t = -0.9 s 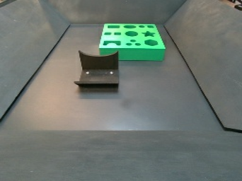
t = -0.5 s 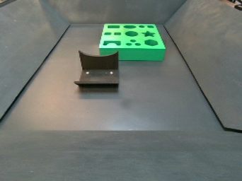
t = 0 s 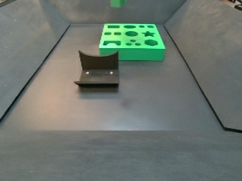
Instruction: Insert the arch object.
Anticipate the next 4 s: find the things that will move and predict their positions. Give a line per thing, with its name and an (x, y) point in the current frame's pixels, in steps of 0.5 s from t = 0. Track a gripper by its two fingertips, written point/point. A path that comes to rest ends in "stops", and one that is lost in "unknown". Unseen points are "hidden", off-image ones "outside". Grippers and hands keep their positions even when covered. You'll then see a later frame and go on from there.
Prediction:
green arch piece: (118, 2) (115, 6) (114, 9) (115, 13) (113, 18) (112, 22) (112, 27) (112, 29) (110, 38)
robot gripper: outside outside (114, 6)/(106, 3) (112, 12)/(106, 9) (109, 16)/(106, 13) (107, 21)/(106, 17) (106, 26)/(107, 22) (105, 28)/(106, 24) (104, 41)/(105, 37)

